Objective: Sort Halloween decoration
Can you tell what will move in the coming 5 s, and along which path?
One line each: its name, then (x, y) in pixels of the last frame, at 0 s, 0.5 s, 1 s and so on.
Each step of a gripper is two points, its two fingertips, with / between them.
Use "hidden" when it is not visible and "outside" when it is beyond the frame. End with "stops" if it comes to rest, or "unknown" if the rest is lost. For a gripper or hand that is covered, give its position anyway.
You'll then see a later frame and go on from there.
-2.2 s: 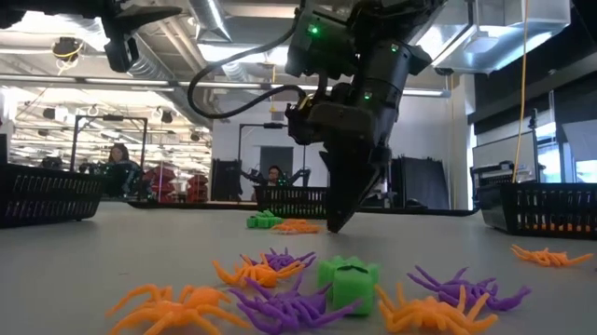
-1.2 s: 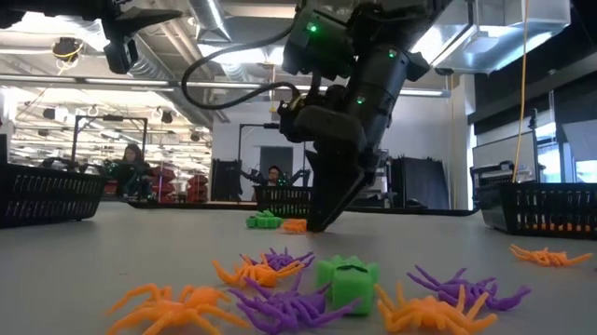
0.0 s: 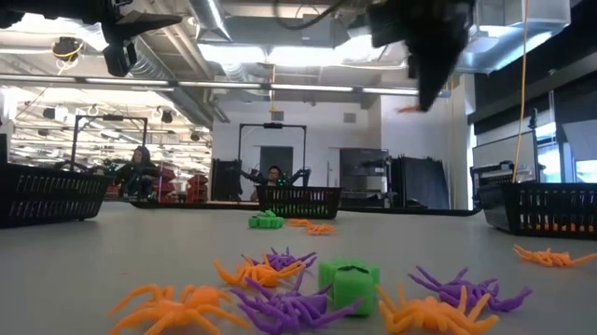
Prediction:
orange toy spider: (413, 109) (489, 119) hidden hidden hidden hidden hidden hidden hidden hidden hidden
orange toy spider: (320, 229) (320, 229) (320, 229) (320, 229) (320, 229) (318, 229) (298, 229) (229, 229) stops
orange toy spider: (297, 222) (297, 222) (297, 222) (297, 222) (297, 222) (297, 222) (297, 222) (297, 222) (297, 222) (300, 214) (316, 170)
robot's right gripper: (424, 110)/(424, 110) (526, 136)/(526, 136) (480, 115)/(481, 132) (336, 84)/(342, 107) (326, 197)/(331, 208) (333, 246)/(333, 243) (330, 243)/(329, 243) (304, 209)/(305, 209) (296, 195)/(302, 197) (300, 233)/(305, 234) (296, 223)/(297, 223)

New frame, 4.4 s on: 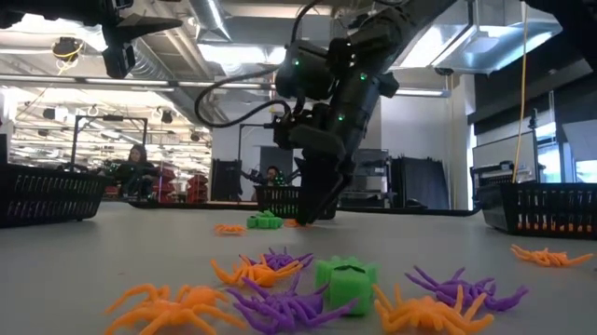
orange toy spider: (297, 222) (313, 179) (330, 135) (346, 91) (455, 132) (521, 157) hidden hidden hidden hidden hidden
black plastic basket: (547, 210) (547, 210) (547, 210) (547, 210) (547, 210) (547, 210) (547, 210) (535, 210) (528, 209) stops
robot's right gripper: (299, 232)/(305, 233) (298, 228)/(299, 228) (301, 178)/(301, 178) (354, 91)/(354, 91) (488, 122)/(488, 122) (538, 162)/(535, 167) (548, 187)/(545, 188) (496, 198)/(505, 198) (474, 184)/(481, 186) (353, 84)/(361, 97) (284, 116)/(296, 129)

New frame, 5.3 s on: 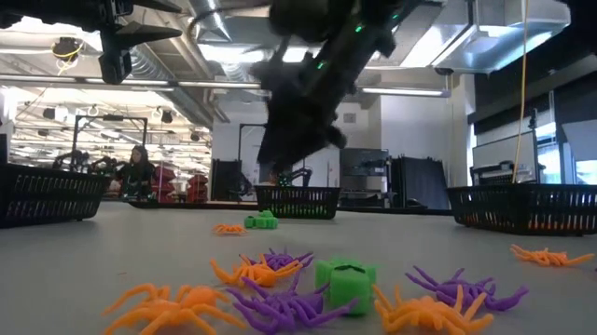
green monster toy: (261, 222) (261, 222) (275, 222) (276, 223) (278, 224) (285, 224) stops
green monster toy: (266, 218) (266, 218) (266, 218) (266, 218) (266, 218) (264, 218) (233, 206) (204, 213) (188, 221) stops
robot's right gripper: (260, 167)/(274, 175) (267, 219)/(281, 221) (276, 208)/(277, 208) (279, 139)/(280, 140) (263, 188)/(276, 196) (270, 232)/(280, 234) (259, 192)/(260, 192) (272, 130)/(272, 131) (278, 138)/(278, 144) (286, 232)/(287, 230) (286, 229)/(287, 229)

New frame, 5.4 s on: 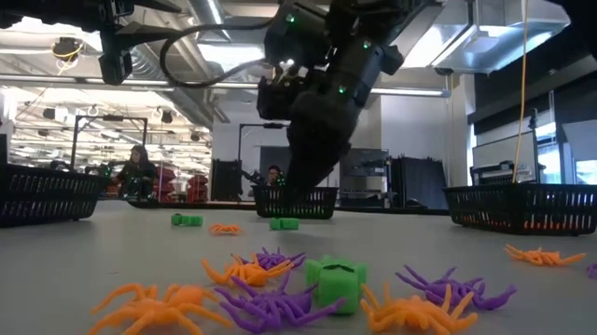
orange toy spider: (226, 229) (226, 229) (226, 229) (226, 229) (226, 229) (226, 229) (226, 229) (226, 229) (229, 229) (241, 229) (241, 229)
green monster toy: (285, 224) (285, 224) (284, 204) (294, 169) hidden hidden hidden hidden hidden hidden hidden
green monster toy: (188, 221) (188, 221) (188, 221) (188, 221) (188, 221) (188, 221) (188, 221) (189, 220) (198, 217) (207, 219) (207, 219)
robot's left gripper: (182, 31)/(181, 12) (182, 31)/(181, 12) (182, 31)/(181, 12) (182, 32)/(181, 12) (182, 32)/(181, 12) (187, 62)/(188, 43) (190, 120)/(190, 106) (182, 191)/(179, 187) (180, 229)/(178, 229) (180, 215)/(181, 214) (212, 189)/(219, 185)
robot's right gripper: (281, 210)/(283, 211) (283, 235)/(287, 234) (292, 213)/(293, 214) (294, 150)/(296, 151) (305, 153)/(315, 159) (287, 77)/(296, 91) (311, 19)/(317, 34) outside/(322, 14) outside/(342, 0) outside outside

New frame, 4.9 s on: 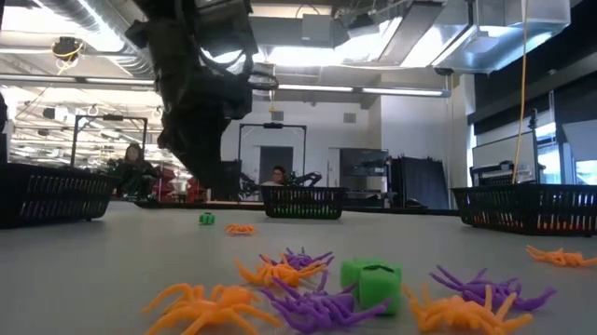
orange toy spider: (241, 229) (241, 229) (242, 229) (250, 229) (252, 229) (252, 229) (254, 229) (258, 229) (262, 230) stops
green monster toy: (207, 219) (207, 219) (209, 219) (219, 219) (239, 220) (243, 221) (250, 220) (267, 219) (284, 219) stops
robot's left gripper: (211, 188)/(217, 186) (213, 192)/(218, 187) (202, 228)/(201, 227) (210, 230)/(210, 232) (246, 195)/(247, 195) (243, 196)/(250, 192) (236, 233)/(250, 230) (250, 228)/(250, 228) (279, 192)/(285, 189) (280, 200)/(285, 198) (280, 230)/(285, 228)

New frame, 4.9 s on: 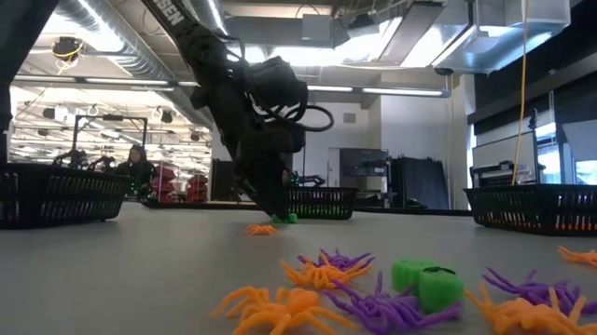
green monster toy: (284, 219) (289, 219) (267, 217) (275, 177) (284, 151) hidden hidden hidden hidden hidden hidden
black plastic basket: (62, 195) (64, 195) (60, 195) (59, 195) (59, 195) (59, 195) (59, 195) (59, 195) (59, 195) (51, 195) (45, 195)
robot's left gripper: (281, 224)/(286, 222) (274, 239)/(275, 239) (259, 242)/(259, 242) (273, 161)/(273, 161) (280, 150)/(281, 150) (284, 148)/(291, 142) (281, 114)/(285, 104) (220, 182)/(219, 177) (111, 201)/(102, 200) (185, 197)/(181, 194) (205, 234)/(205, 233)

